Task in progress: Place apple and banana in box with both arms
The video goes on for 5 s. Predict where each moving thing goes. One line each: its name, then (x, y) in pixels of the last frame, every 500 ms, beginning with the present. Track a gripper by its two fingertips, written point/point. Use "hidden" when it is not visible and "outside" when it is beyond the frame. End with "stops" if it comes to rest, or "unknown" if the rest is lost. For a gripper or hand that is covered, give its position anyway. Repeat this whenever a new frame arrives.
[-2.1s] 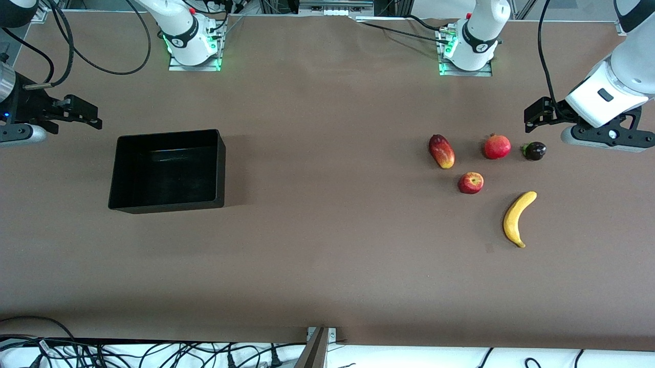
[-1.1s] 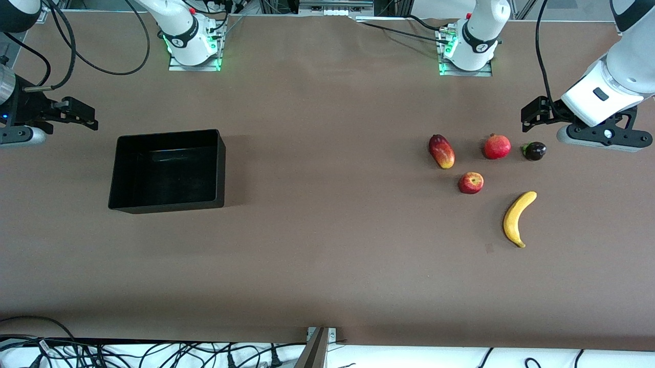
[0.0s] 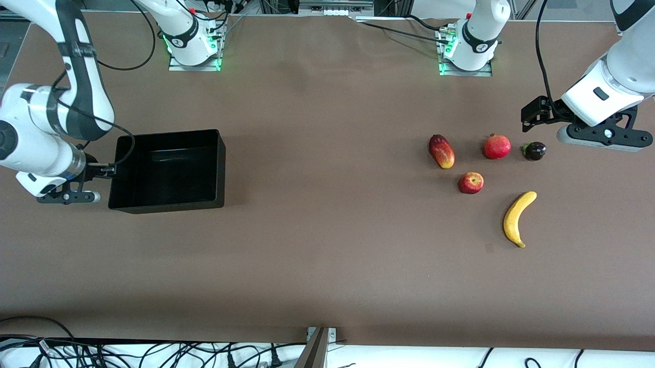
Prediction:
black box: (167, 172) (166, 173) (165, 173) (165, 174) (164, 174) (177, 176) (219, 181) (275, 182) (347, 181) (382, 180) (384, 181)
robot's right gripper: (93, 176)/(124, 176) (103, 174)/(131, 175) (115, 170)/(128, 171) (119, 170)/(121, 170) (119, 170)/(121, 170) (122, 168)/(124, 168) (144, 175)/(145, 175) (235, 168)/(237, 168) (305, 174)/(307, 174) (332, 174)/(334, 174) (327, 177)/(336, 177)

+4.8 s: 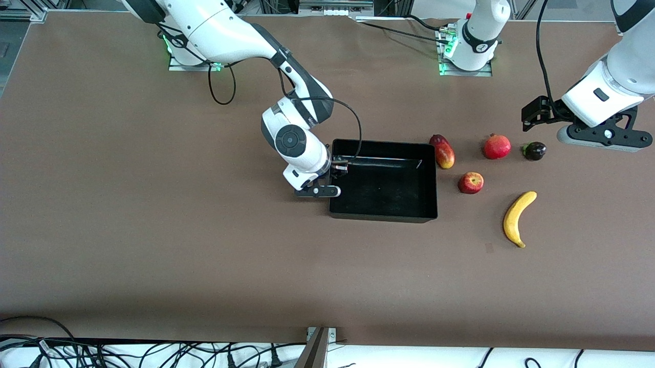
red apple: (471, 183) (471, 183) (471, 183) (471, 183) (471, 183) (471, 183) (471, 183) (475, 182) (478, 180) (445, 169) (411, 163)
robot's left gripper: (525, 128)/(568, 133) (526, 128)/(568, 133) (525, 134)/(565, 138) (514, 158)/(550, 161) (489, 176)/(520, 179) (472, 179)/(500, 181) (464, 183)/(491, 185) (460, 186)/(480, 187) (474, 185)/(494, 186) (432, 170)/(452, 170) (398, 169)/(416, 167)
robot's right gripper: (331, 175)/(334, 175) (319, 179)/(342, 179) (240, 169)/(275, 170) (140, 145)/(178, 145) (84, 133)/(121, 131) (72, 136)/(111, 134) (68, 139)/(108, 138) (71, 143)/(111, 141) (70, 146)/(110, 144) stops

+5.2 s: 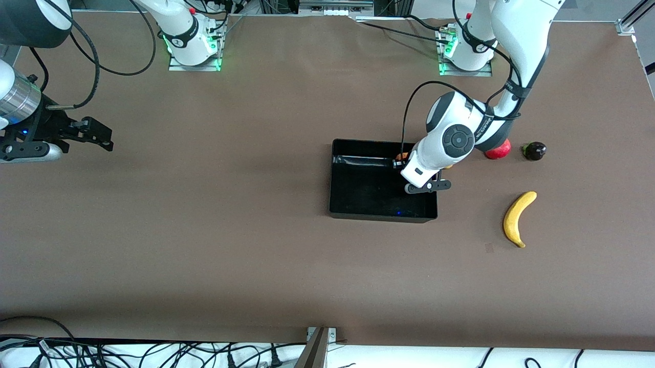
yellow banana: (517, 218) (517, 218) (517, 218) (517, 218) (516, 217) (513, 215) (493, 193) (414, 165) (366, 161) (358, 172) (351, 176)
robot's left gripper: (396, 168)/(414, 166) (393, 172)/(418, 169) (442, 175)/(472, 171) (509, 198)/(540, 205) (502, 210)/(525, 218) (505, 212)/(514, 216) (489, 195)/(499, 197) (397, 160)/(408, 161) (359, 170)/(370, 170) (355, 178)/(367, 178) (374, 190)/(404, 187)

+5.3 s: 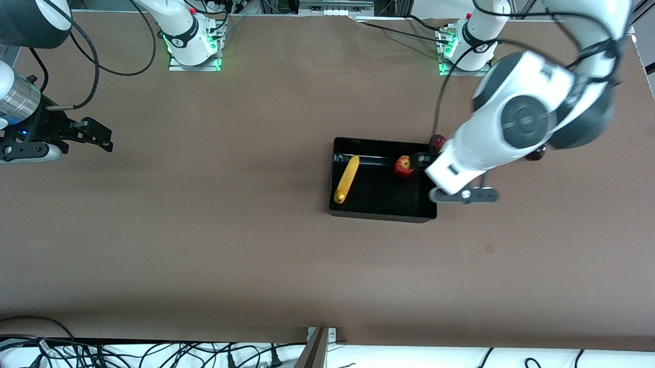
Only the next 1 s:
robot's left gripper: (415, 168)/(450, 168) (496, 142)/(538, 143) (524, 143)/(564, 144)

